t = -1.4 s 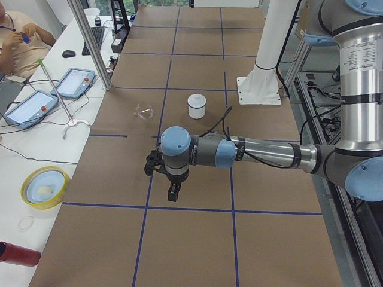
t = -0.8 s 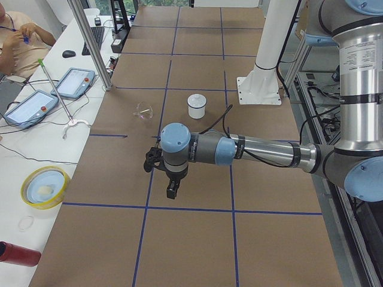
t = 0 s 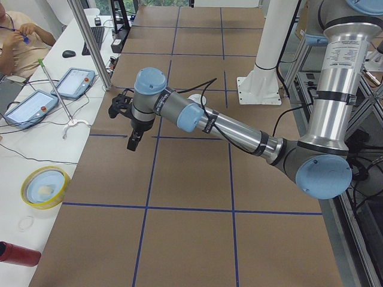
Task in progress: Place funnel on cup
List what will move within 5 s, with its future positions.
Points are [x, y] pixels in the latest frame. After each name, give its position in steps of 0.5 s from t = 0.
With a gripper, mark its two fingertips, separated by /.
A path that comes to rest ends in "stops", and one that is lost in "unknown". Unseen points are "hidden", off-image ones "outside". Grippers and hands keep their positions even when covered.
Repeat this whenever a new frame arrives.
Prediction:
white round cup lid: [197, 100] [197, 100] [197, 100] [197, 100] [197, 100] [197, 100] [197, 100] [196, 99] [196, 100] [200, 112] [203, 123]
black robot gripper: [130, 150]/[133, 146] [152, 132]/[154, 128] [174, 113]/[176, 110] [191, 99]/[192, 96] [196, 100]/[197, 97] [197, 100]/[197, 97] [197, 100]/[197, 97] [196, 99]/[197, 96] [196, 99]/[196, 97] [200, 111]/[201, 108] [204, 123]/[205, 120]

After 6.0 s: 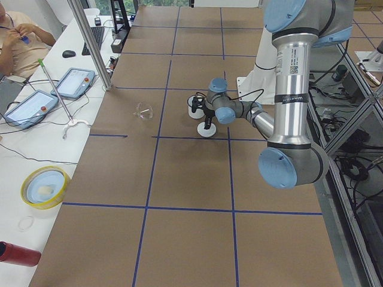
clear funnel: [144, 111] [144, 111] [144, 111] [144, 111] [143, 108] [142, 104] [149, 101] [167, 97] [184, 93] [188, 93] [190, 94]
black robot gripper: [206, 129]/[207, 126] [191, 122]/[192, 119] [176, 115]/[177, 112] [161, 107]/[163, 105] [155, 104]/[157, 101] [150, 100]/[151, 98] [153, 96]/[155, 94] [168, 92]/[170, 90] [183, 88]/[184, 86] [187, 87]/[188, 85] [190, 89]/[190, 87]

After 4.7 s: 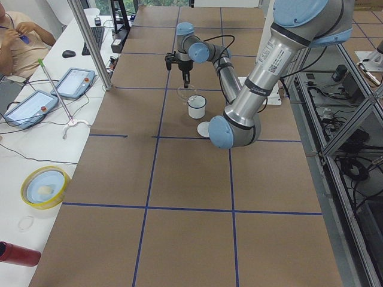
clear funnel: [187, 93] [194, 95] [198, 96] stops
black robot gripper: [186, 88]/[187, 85] [193, 90]/[194, 88] [198, 92]/[198, 89] [197, 93]/[197, 90] [196, 94]/[197, 91] [196, 95]/[196, 92] [192, 97]/[193, 94] [185, 120]/[186, 116] [176, 157]/[177, 152] [169, 192]/[170, 187] [176, 205]/[178, 200]

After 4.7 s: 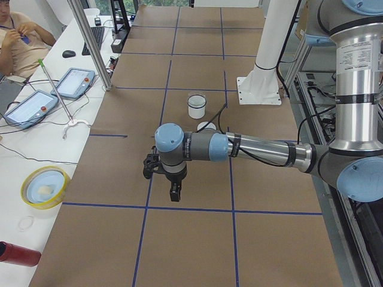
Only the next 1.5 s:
black robot gripper: [175, 202]/[176, 197] [178, 208]/[179, 203] [180, 214]/[182, 208] [183, 218]/[184, 213]

